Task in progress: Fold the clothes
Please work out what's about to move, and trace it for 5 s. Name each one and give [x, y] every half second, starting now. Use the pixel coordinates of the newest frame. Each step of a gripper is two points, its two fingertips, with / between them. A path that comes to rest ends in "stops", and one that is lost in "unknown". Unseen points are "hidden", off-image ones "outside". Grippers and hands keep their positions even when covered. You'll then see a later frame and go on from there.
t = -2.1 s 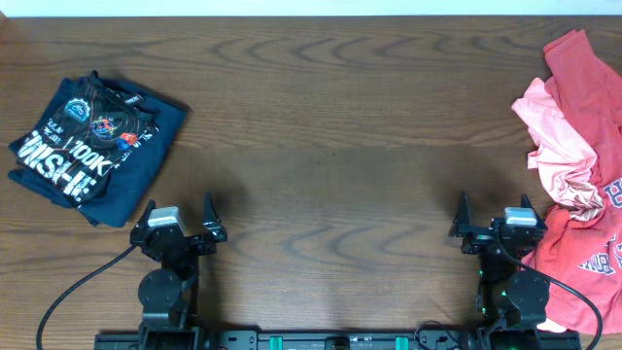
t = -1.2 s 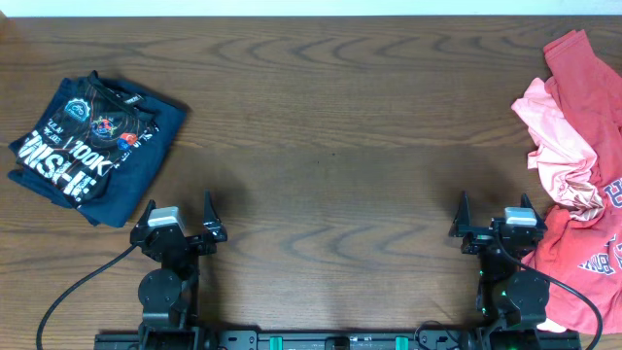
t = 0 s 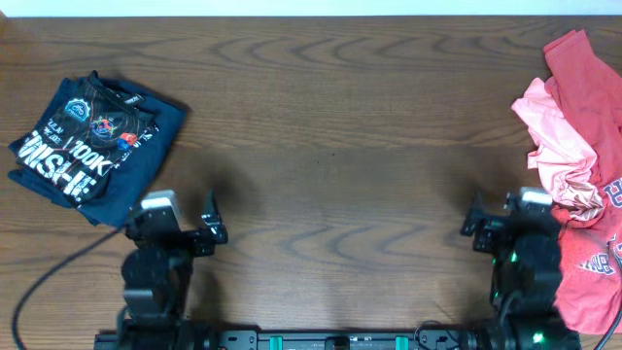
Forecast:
pink t-shirt: [568, 160] [568, 160] [568, 160] [516, 154] [431, 143] [413, 141] stops
red t-shirt: [589, 190] [589, 190] [589, 190] [573, 186] [546, 180] [538, 179] stops
robot's left gripper: [160, 200]/[212, 193] [176, 178]/[226, 174] [184, 180]/[233, 177] [185, 180]/[233, 177] [185, 180]/[233, 176] [190, 171]/[237, 167] [272, 163]/[312, 165] [311, 160]/[346, 160] [329, 151]/[331, 150] [313, 129]/[313, 128] [308, 171]/[340, 160]
robot's right gripper: [477, 193]/[534, 202] [488, 159]/[534, 167] [516, 150]/[549, 161] [484, 138]/[484, 138] [332, 127]/[332, 127] [406, 134]/[440, 129] [459, 178]/[494, 185] [459, 185]/[495, 192] [459, 187]/[495, 195] stops

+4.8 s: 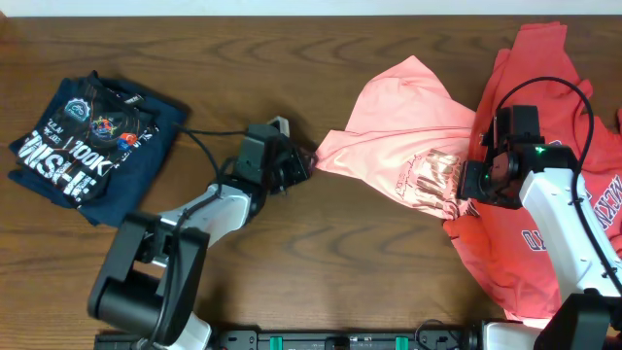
pink t-shirt: [412, 142] [412, 142] [389, 143] [366, 144] [348, 145] [336, 163] [328, 175] stops
red t-shirt: [538, 179] [538, 179] [524, 179] [509, 179] [499, 179] [541, 172] [566, 170] stops
robot's left gripper: [306, 163]/[319, 158] [328, 164]/[360, 158] [323, 154]/[324, 154] [260, 148]/[261, 148] [256, 163]/[257, 163] [207, 156]/[208, 155] [200, 166]/[201, 165] [203, 182]/[204, 182] stops
robot's right gripper: [460, 188]/[490, 194] [459, 189]/[491, 195] [461, 192]/[489, 197] [446, 197]/[476, 202] [423, 209]/[429, 209] [591, 175]/[591, 175] [592, 178]/[608, 191] [452, 188]/[479, 194] [444, 197]/[444, 197] [454, 163]/[457, 164] [439, 199]/[455, 201]

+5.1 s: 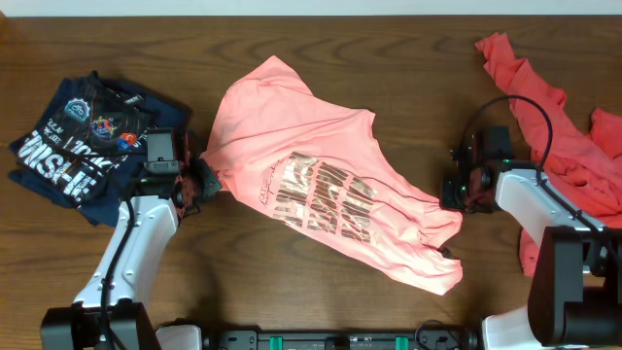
pink t-shirt: [328, 175] [350, 172] [340, 154] [340, 154] [338, 154] [338, 154] [337, 154] [335, 153] [330, 149] [327, 153] [332, 161]
robot's left gripper: [203, 184]/[204, 183] [204, 183]/[205, 183] [210, 174]/[210, 174] [211, 182]/[212, 182] [211, 186]/[212, 185] [212, 191]/[213, 190] [212, 192]/[213, 191] [212, 192]/[213, 192] [206, 174]/[206, 174] [161, 104]/[163, 103] [177, 97]/[178, 97]
robot's right gripper: [445, 201]/[445, 201] [495, 128]/[495, 128] [478, 139]/[523, 153] [435, 215]/[473, 225] [437, 189]/[474, 205] [448, 195]/[453, 198] [408, 199]/[435, 210] [391, 200]/[406, 206] [438, 189]/[438, 189] [509, 118]/[509, 118] [529, 116]/[529, 116]

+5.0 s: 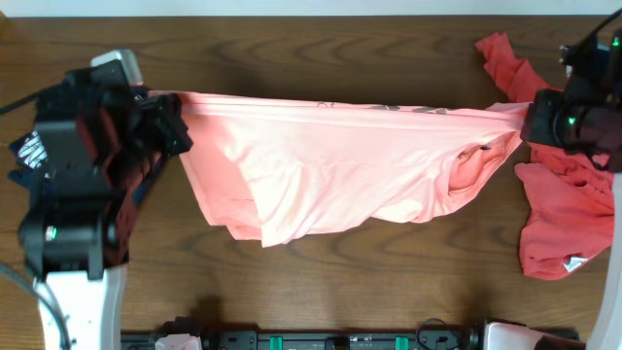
pink t-shirt: [332, 161] [346, 164] [360, 175] [363, 176] [367, 178] [369, 179] [369, 179] [369, 179] [368, 156] [365, 141] [357, 157]
robot's left gripper: [177, 97]/[178, 97] [209, 99]/[210, 98] [250, 97]/[260, 95] [244, 132]/[285, 125] [277, 154]/[310, 153] [300, 167]/[326, 169] [303, 165]/[326, 166] [320, 167]/[321, 167] [292, 122]/[293, 121] [234, 70]/[236, 70] [193, 93]/[194, 94]
robot's right gripper: [529, 116]/[529, 116] [522, 117]/[522, 117] [496, 140]/[496, 140] [499, 138]/[499, 138] [499, 141]/[499, 141] [499, 142]/[499, 142] [499, 143]/[499, 143] [499, 143]/[499, 143] [498, 143]/[498, 143] [512, 115]/[512, 115] [554, 109]/[554, 109]

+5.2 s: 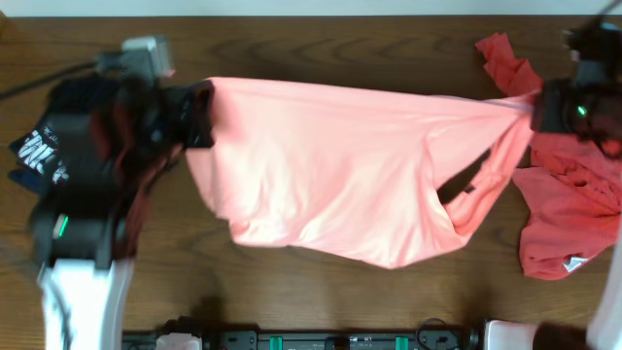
pink t-shirt: [354, 163] [375, 134] [424, 126] [431, 134] [431, 134] [431, 134] [431, 134] [431, 135] [426, 136] [420, 136] [420, 136]
robot's left gripper: [211, 83]/[212, 83] [230, 31]/[231, 31] [232, 165]/[233, 165] [258, 129]/[276, 128] [341, 148]/[355, 152] [355, 171]/[369, 176] [359, 164]/[373, 169] [363, 168]/[364, 168] [305, 169]/[306, 169] [295, 146]/[319, 150] [330, 173]/[352, 178]
robot's right gripper: [535, 100]/[535, 100] [518, 58]/[518, 58] [515, 157]/[519, 158] [522, 182]/[533, 184] [504, 173]/[516, 176] [503, 174]/[515, 176] [503, 174]/[515, 176] [503, 174]/[515, 176] [490, 192]/[502, 195] [467, 218]/[482, 223] [466, 216]/[480, 221]

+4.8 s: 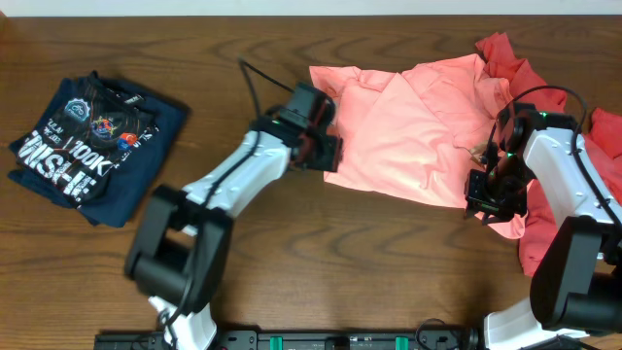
pink t-shirt: [420, 136] [420, 136] [412, 139] [375, 156] [366, 159] [365, 145] [364, 141] stops
robot's left gripper: [321, 155]/[343, 159] [345, 179]/[352, 182] [321, 156]/[322, 156] [284, 131]/[285, 131] [274, 138]/[276, 138] [264, 148]/[265, 148] stops
robot's right gripper: [466, 217]/[480, 222] [466, 216]/[480, 220] [461, 224]/[476, 229] [423, 244]/[447, 248] [423, 243]/[423, 243] [450, 121]/[462, 126] [434, 191]/[450, 195] [386, 190]/[394, 189] [387, 130]/[397, 130] [460, 135]/[479, 141] [469, 146]/[488, 153]

